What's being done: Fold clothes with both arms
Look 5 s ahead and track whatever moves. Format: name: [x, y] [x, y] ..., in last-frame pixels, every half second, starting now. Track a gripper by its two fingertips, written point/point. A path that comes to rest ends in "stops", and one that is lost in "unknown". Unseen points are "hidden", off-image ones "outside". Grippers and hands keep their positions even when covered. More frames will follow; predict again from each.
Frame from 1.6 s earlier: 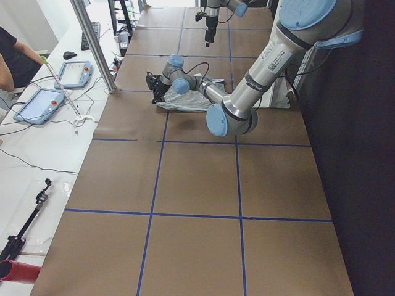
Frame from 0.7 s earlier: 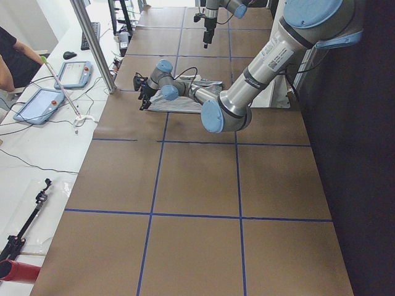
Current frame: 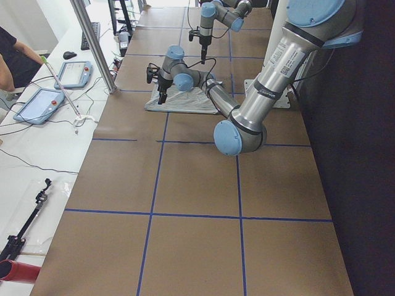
robot's left gripper: [158, 105]/[158, 93] [169, 100]/[169, 88] [172, 102]/[171, 90] [173, 103]/[172, 90] [173, 102]/[172, 90] [172, 101]/[172, 89] stops
robot's right gripper: [203, 63]/[204, 56] [209, 78]/[209, 69] [214, 87]/[213, 77] [217, 87]/[216, 76] [217, 87]/[216, 76] [218, 85]/[216, 74] [216, 77]/[214, 66] [211, 71]/[209, 60] [202, 81]/[200, 70] [205, 83]/[202, 72] [206, 83]/[203, 72]

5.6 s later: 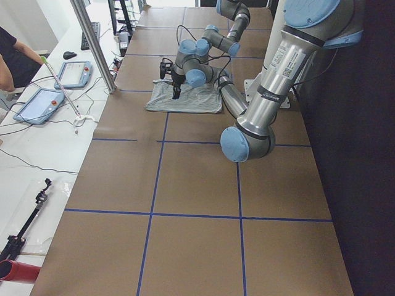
robot's right gripper: [203, 77]/[200, 66] [199, 64]/[196, 54] [180, 74]/[178, 64] [176, 82]/[174, 71] [180, 84]/[177, 74] [181, 84]/[179, 73] [182, 84]/[180, 73] [178, 75]/[176, 65] [172, 61]/[169, 51] [170, 63]/[167, 53] [165, 74]/[163, 64]

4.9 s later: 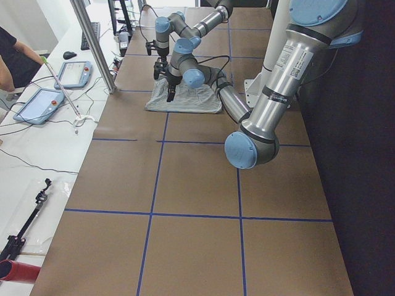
robot's left gripper: [169, 102]/[170, 89] [167, 100]/[169, 87] [168, 99]/[169, 86] [169, 98]/[170, 85] [188, 100]/[184, 88] [214, 108]/[206, 99] [226, 111]/[217, 104] [226, 114]/[217, 106] [225, 114]/[217, 108] [222, 113]/[219, 110] [221, 110]/[221, 110]
robot's right gripper: [166, 71]/[164, 62] [167, 76]/[165, 66] [167, 75]/[165, 65] [167, 73]/[165, 64] [182, 64]/[182, 56] [193, 60]/[195, 53] stops

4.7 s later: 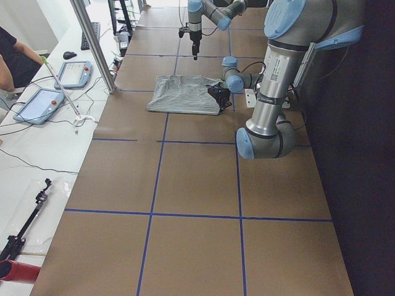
robot's left gripper: [221, 112]/[221, 111] [221, 109]/[221, 108] [221, 106]/[221, 106] [221, 104]/[221, 104] stops
robot's right gripper: [196, 60]/[198, 54] [197, 61]/[199, 54] [204, 69]/[210, 63] [212, 80]/[220, 75] [210, 88]/[220, 83] [211, 88]/[221, 82] [214, 87]/[224, 81] [215, 87]/[225, 81] [217, 87]/[224, 83] [217, 87]/[222, 84] [220, 86]/[220, 86]

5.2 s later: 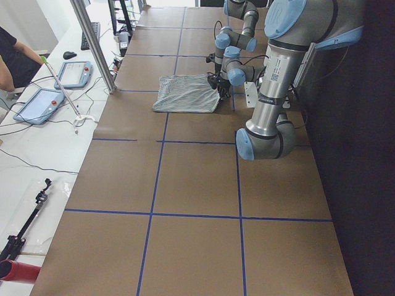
striped shirt: [188, 94] [191, 94] [194, 94] [196, 94] [194, 95] [189, 96] [183, 96] stops
robot's left gripper: [221, 102]/[221, 101] [223, 98]/[223, 98] [233, 95]/[233, 95] [231, 96]/[231, 95] [221, 96]/[220, 96] [212, 97]/[212, 97] [184, 104]/[182, 101] [172, 112]/[167, 101] [174, 111]/[169, 99] stops
robot's right gripper: [220, 86]/[220, 85] [219, 81]/[220, 81] [224, 78]/[224, 78] [222, 78]/[223, 78] [214, 75]/[214, 74] [206, 75]/[206, 75] [178, 78]/[179, 78] [159, 76]/[165, 74] [158, 74]/[167, 70] [171, 84]/[175, 75] [171, 87]/[171, 76]

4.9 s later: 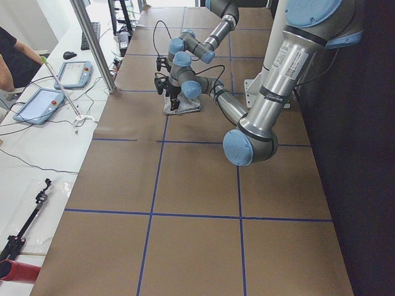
robot's left gripper: [172, 110]/[167, 98] [172, 110]/[168, 97] [173, 111]/[168, 99] [175, 111]/[171, 100] [175, 114]/[172, 104] [173, 112]/[172, 107] [171, 110]/[171, 110] [167, 111]/[167, 111] [165, 112]/[165, 112] [163, 115]/[162, 109] [151, 121]/[151, 108]
robot's right gripper: [172, 87]/[172, 76] [162, 84]/[160, 73] [152, 75]/[150, 64] [150, 67]/[149, 59] [151, 64]/[151, 56] [151, 64]/[151, 56] [151, 64]/[151, 56] [152, 64]/[151, 56] [152, 64]/[152, 56] [152, 62]/[152, 54] [156, 43]/[156, 36]

